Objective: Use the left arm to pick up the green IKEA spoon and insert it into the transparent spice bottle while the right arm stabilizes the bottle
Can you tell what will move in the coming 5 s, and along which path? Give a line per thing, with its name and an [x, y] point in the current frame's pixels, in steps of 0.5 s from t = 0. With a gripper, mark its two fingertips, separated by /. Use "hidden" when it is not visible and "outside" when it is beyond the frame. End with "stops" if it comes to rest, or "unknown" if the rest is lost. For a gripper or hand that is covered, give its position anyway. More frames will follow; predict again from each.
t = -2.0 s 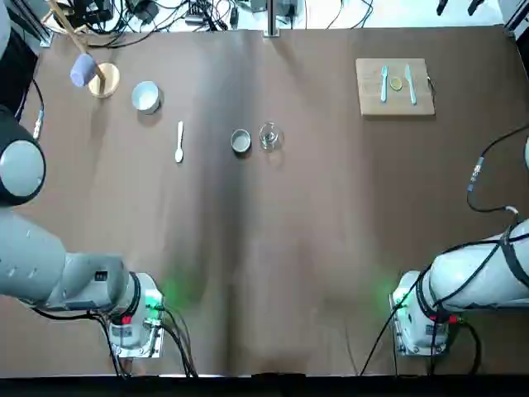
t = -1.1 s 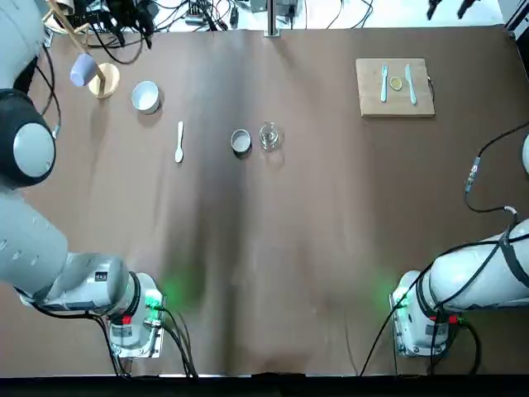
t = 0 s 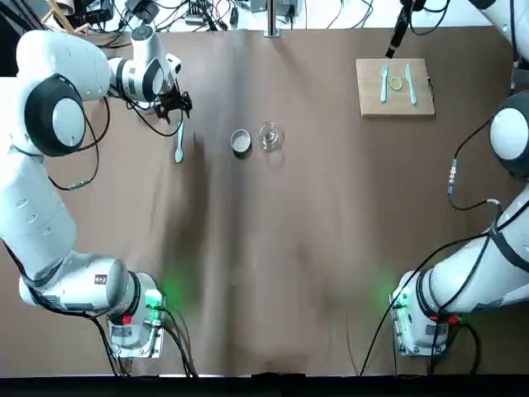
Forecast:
pale green plastic spoon: [179, 142] [179, 142] [180, 142] [180, 138] [179, 120] [198, 114] [203, 112] [206, 107] [219, 99] [230, 95] [236, 87]
left gripper: [169, 123]/[188, 117] [170, 133]/[188, 128] [175, 136]/[185, 133] [178, 131]/[184, 129] [177, 112]/[184, 110] [196, 105]/[203, 104] [203, 104]/[209, 103] [208, 99]/[214, 99] [223, 90]/[228, 91] [234, 86]/[239, 87] [240, 77]/[245, 76]
right gripper: [388, 56]/[391, 57] [353, 72]/[359, 85] [324, 91]/[328, 107] [303, 111]/[307, 130] [287, 117]/[292, 142] [281, 123]/[283, 146] [275, 127]/[277, 151] [271, 128]/[272, 151] [269, 133]/[270, 151] stops

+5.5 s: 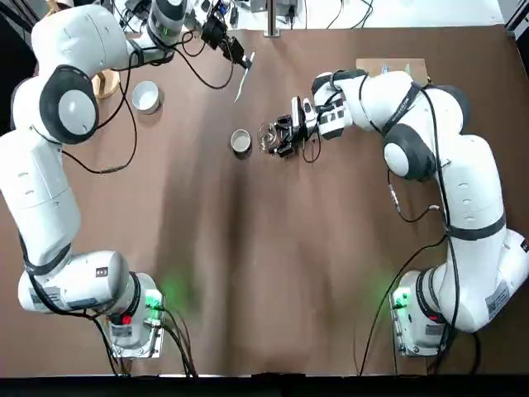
pale green plastic spoon: [244, 78] [255, 80] [263, 84] [270, 87] [271, 102] [269, 113] [268, 118] [267, 123] [270, 127] stops
left gripper: [246, 67]/[250, 64] [256, 72]/[260, 68] [263, 78]/[265, 73] [269, 84]/[271, 78] [270, 98]/[272, 91] [268, 107]/[270, 100] [267, 111]/[269, 104] [265, 117]/[268, 106] [262, 121]/[267, 104] [253, 103]/[261, 83] [236, 62]/[244, 49]

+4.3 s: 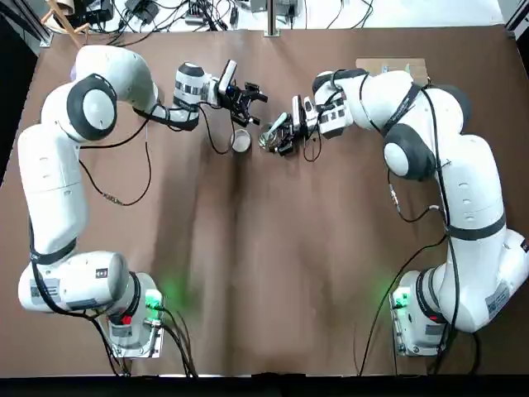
left gripper: [260, 122]/[267, 99] [246, 82]/[253, 64] [222, 38]/[230, 32] [203, 39]/[201, 33] [174, 43]/[186, 38] [141, 38]/[166, 36] [104, 28]/[134, 28] [89, 27]/[119, 27] [83, 25]/[112, 25] [77, 23]/[107, 23] [71, 22]/[101, 22]
right gripper: [269, 133]/[270, 151] [269, 128]/[271, 149] [274, 125]/[278, 148] [285, 114]/[290, 135] [312, 87]/[317, 103] [341, 60]/[345, 74] [369, 36]/[367, 50] [395, 13]/[395, 16] [412, 5]/[436, 2] [420, 8]/[448, 8] [428, 12]/[459, 14]

